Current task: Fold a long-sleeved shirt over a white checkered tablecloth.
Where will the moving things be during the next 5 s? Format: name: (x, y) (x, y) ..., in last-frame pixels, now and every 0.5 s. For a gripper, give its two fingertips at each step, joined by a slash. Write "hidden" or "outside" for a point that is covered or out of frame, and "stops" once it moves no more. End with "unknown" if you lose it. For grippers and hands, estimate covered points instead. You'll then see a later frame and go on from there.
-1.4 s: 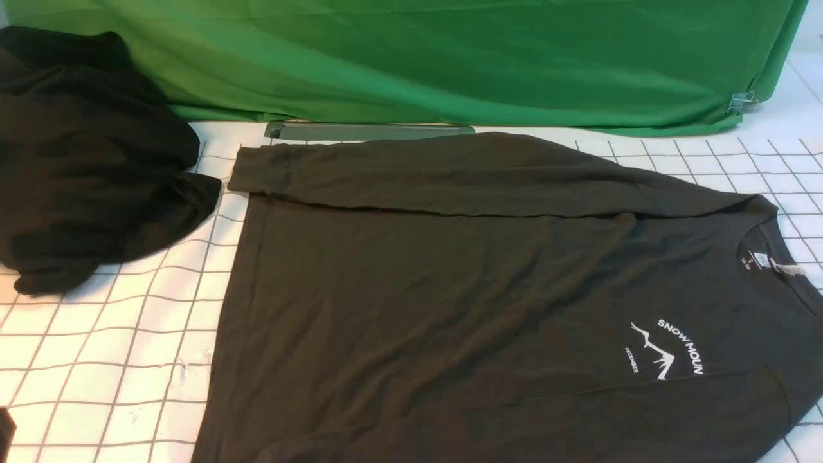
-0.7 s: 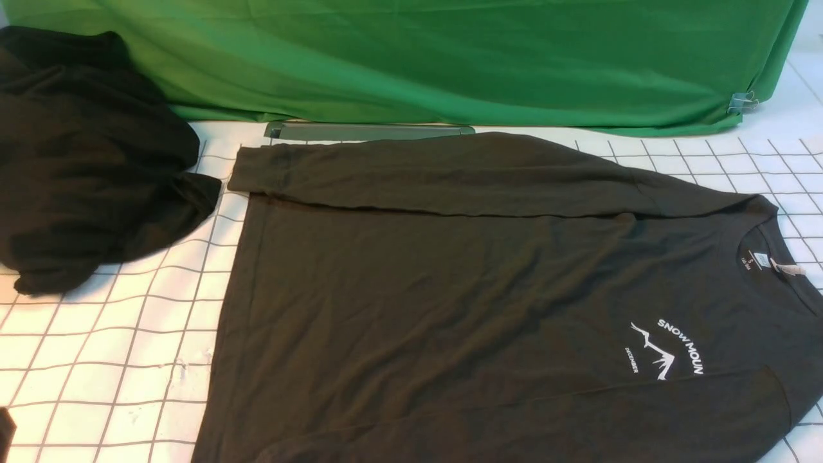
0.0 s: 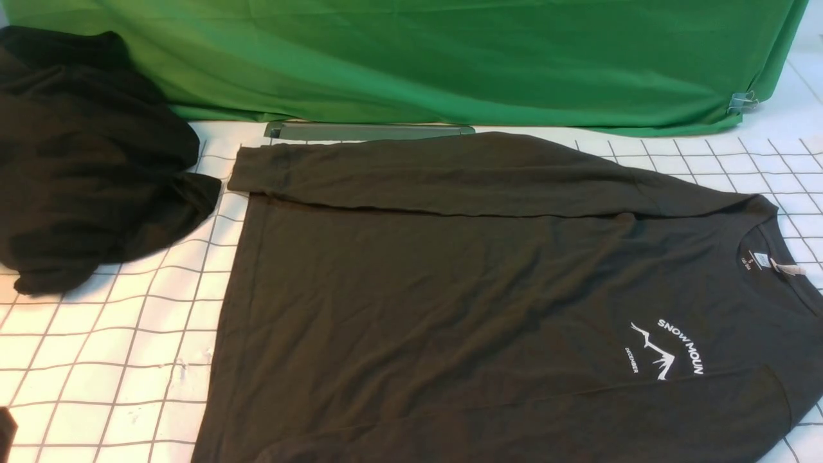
robot's left gripper: (1, 421)/(2, 421) (40, 393)/(40, 392) (14, 336)/(14, 335) (159, 443)/(161, 442) (212, 458)/(243, 453) outside outside (237, 288)/(239, 288) (248, 241)/(250, 240) (223, 202)/(251, 191) (246, 216)/(264, 196)

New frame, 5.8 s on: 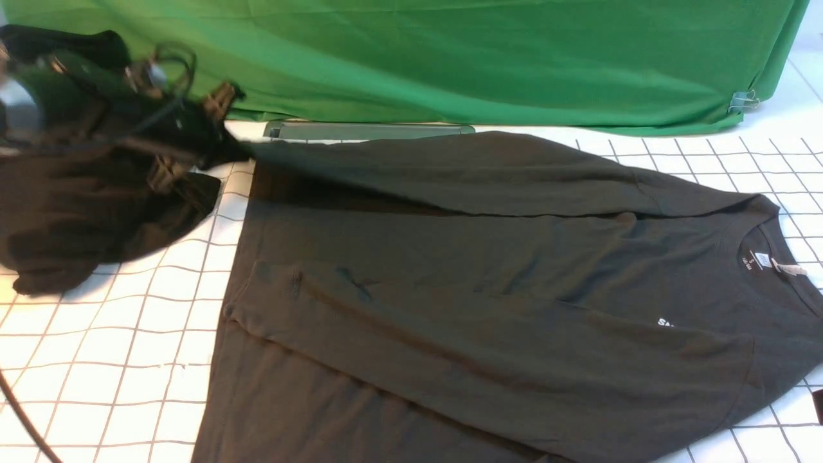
robot's left gripper: (248, 154)/(249, 153) (243, 131)/(244, 130) (201, 334)/(206, 331) (162, 337)/(210, 322) outside outside outside outside (177, 453)/(177, 453) stops
robot's right gripper: outside outside (822, 392)/outside (822, 379)/outside (821, 372)/outside (821, 372)/outside (821, 369)/outside (822, 379)/outside outside/(701, 442) outside/(619, 429) outside/(615, 436)

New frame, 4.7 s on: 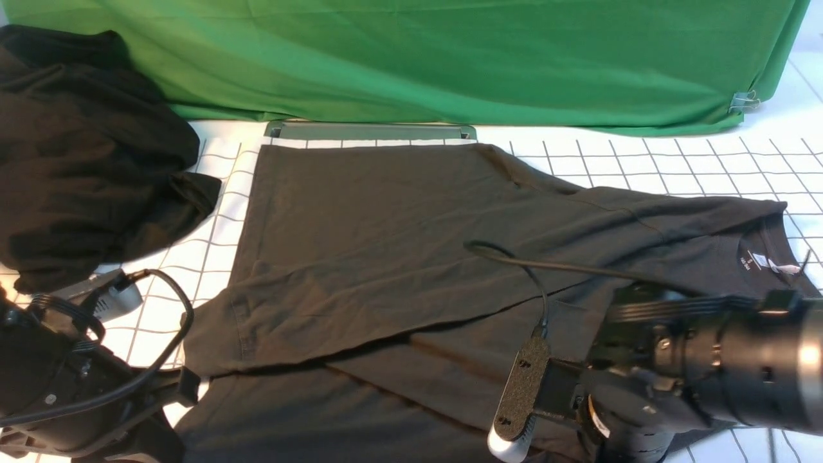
dark long-sleeved shirt: (487, 316) (487, 316) (489, 338) (487, 317) (487, 291) (485, 268) (477, 263) stops
robot's left gripper: (174, 457)/(174, 457) (173, 456)/(174, 456) outside (145, 341)/(145, 341) (209, 220)/(210, 220) (243, 179)/(243, 179) (246, 181)/(247, 180) (218, 166)/(252, 153) (209, 146)/(250, 133) stops
robot's right gripper: outside/(623, 434) (607, 459)/(608, 452) outside (660, 389)/(663, 386) (608, 218)/(611, 217) (564, 201)/(566, 199) (540, 185)/(550, 179) (629, 143)/(661, 122) (819, 198)/outside (812, 295)/outside (820, 296)/outside

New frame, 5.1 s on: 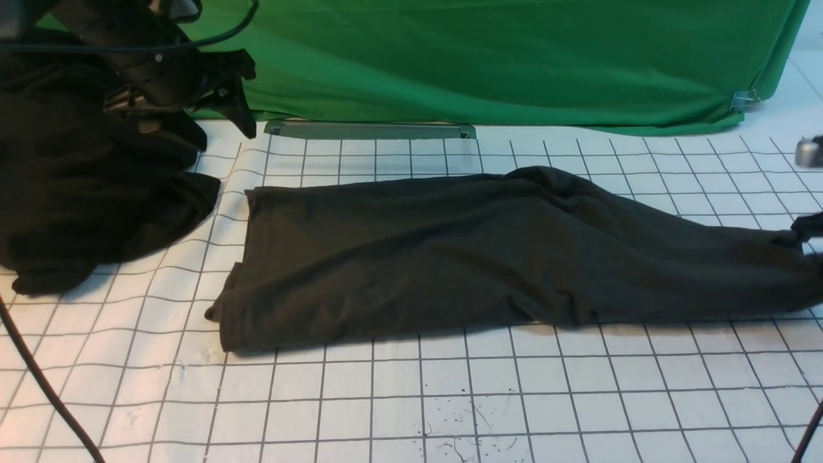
dark long-sleeved shirt: (477, 260) (484, 257) (485, 257) (487, 257) (487, 257) (487, 257) (487, 257) (580, 266) (561, 261) (517, 261) (501, 267)
robot's left gripper: (209, 143)/(250, 131) (210, 140)/(250, 128) (216, 142)/(256, 129) (240, 147)/(259, 140) (265, 166)/(266, 166) (264, 167)/(265, 167) (299, 136)/(299, 136) (285, 152)/(286, 152) (284, 161)/(284, 161) (284, 150)/(285, 150) (284, 153)/(285, 152)
robot's right gripper: outside (821, 220)/outside outside (783, 233)/(784, 233) (797, 265)/outside (788, 268)/outside (807, 275)/(809, 275) outside (737, 110)/(740, 111) (423, 186)/(427, 186) (358, 230)/(408, 227)

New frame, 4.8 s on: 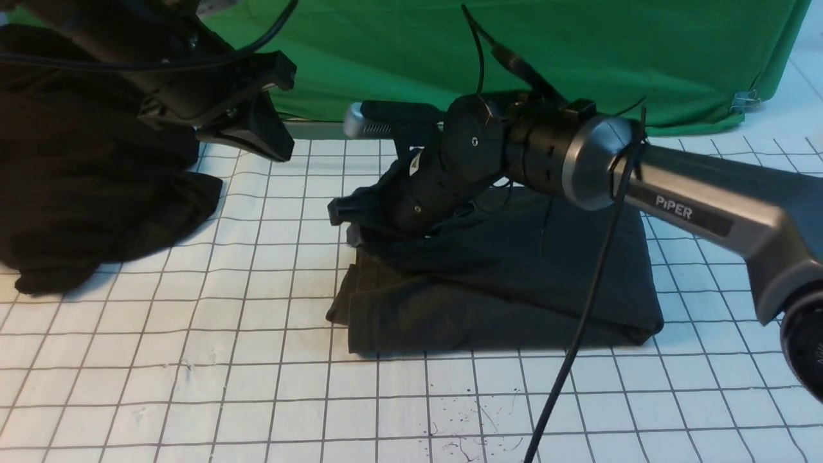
robot's left gripper: (284, 151)/(285, 150) (284, 153)/(286, 152) (274, 157)/(279, 156) (273, 157)/(280, 155) (273, 151)/(281, 149) (271, 155)/(280, 153) (269, 157)/(280, 155) (266, 162)/(268, 162) (257, 171)/(257, 171) (229, 101)/(230, 101) (169, 144)/(169, 143)
robot's right gripper: (352, 234)/(383, 234) (477, 148)/(493, 145) outside outside outside outside outside outside outside outside outside

